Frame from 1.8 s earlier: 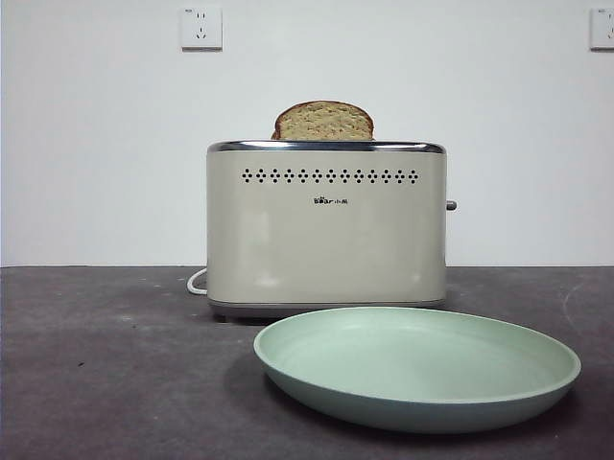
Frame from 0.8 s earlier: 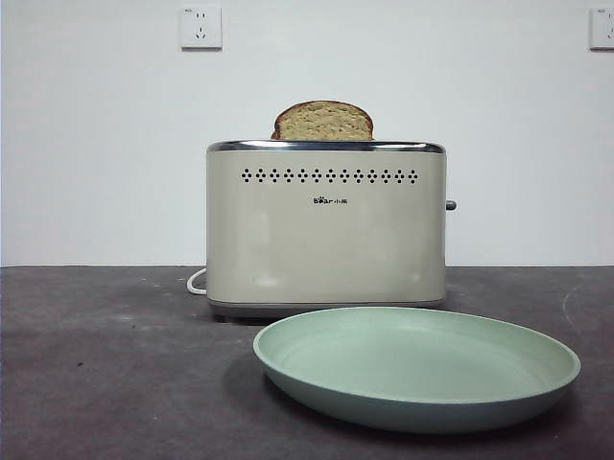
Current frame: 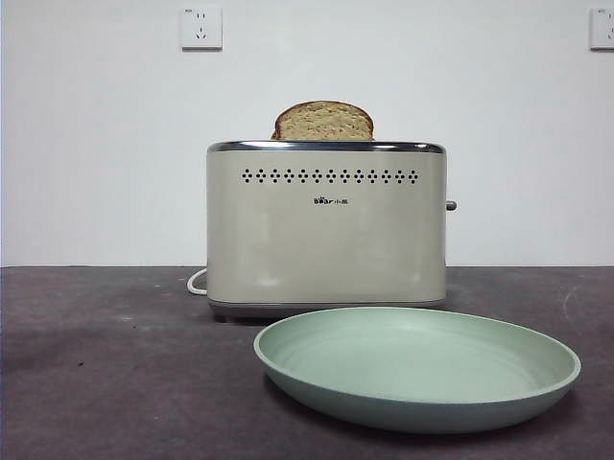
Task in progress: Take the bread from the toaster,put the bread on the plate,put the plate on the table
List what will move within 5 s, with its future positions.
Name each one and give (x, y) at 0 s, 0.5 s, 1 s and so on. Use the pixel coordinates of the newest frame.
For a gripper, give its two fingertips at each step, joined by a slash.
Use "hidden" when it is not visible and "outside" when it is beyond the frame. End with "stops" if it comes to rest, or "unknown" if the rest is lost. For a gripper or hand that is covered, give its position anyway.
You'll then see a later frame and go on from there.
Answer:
large bread slice: (324, 153) (324, 153) (324, 153) (324, 153) (324, 153) (324, 153) (324, 153) (324, 151) (319, 117) (304, 44) hidden
left gripper: outside outside outside outside (230, 0)/(186, 3) (318, 47)/(272, 71) (326, 91)/(298, 101) (329, 122)/(317, 122) (318, 114)/(311, 112) outside outside

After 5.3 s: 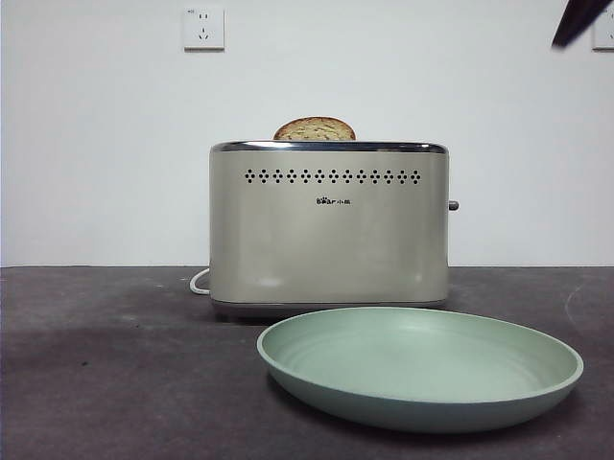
large bread slice: hidden hidden hidden hidden hidden hidden (129, 36) (208, 135) (190, 184) (203, 204) (223, 241)
light green plate: (417, 368) (417, 368) (417, 368) (416, 368) (387, 354) (309, 274) (205, 179) (195, 190) (198, 212) (208, 222) (224, 251)
left gripper: outside outside outside outside outside outside outside (220, 47)/(188, 52) (246, 91)/(166, 143) outside outside
right gripper: (556, 46)/(612, 115) (501, 181)/(597, 251) (476, 288)/(558, 332) (488, 332)/(543, 343) (492, 329)/(504, 326) (434, 261)/(445, 262) (361, 185)/(374, 188) (351, 184)/(364, 187) (353, 187)/(365, 190) (363, 193)/(375, 196) (375, 220)/(386, 222)

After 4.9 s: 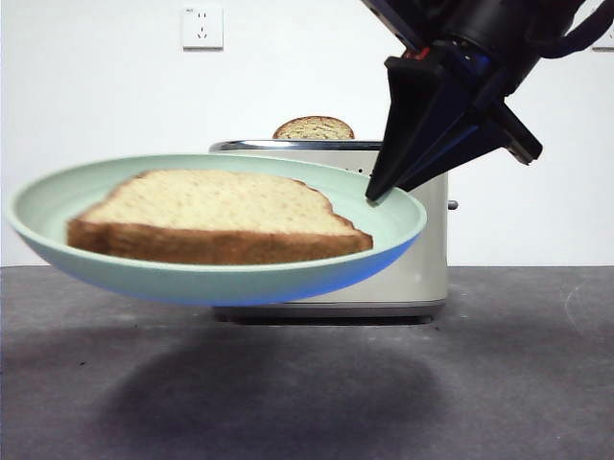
large bread slice: (219, 218) (240, 331) (230, 359) stops
light green plate: (217, 229) (249, 335) (244, 368) (241, 372) stops
right gripper: (372, 199)/(384, 202) (384, 297)/(394, 300) (380, 342)/(395, 345) (371, 164)/(461, 214) outside outside outside outside outside outside outside

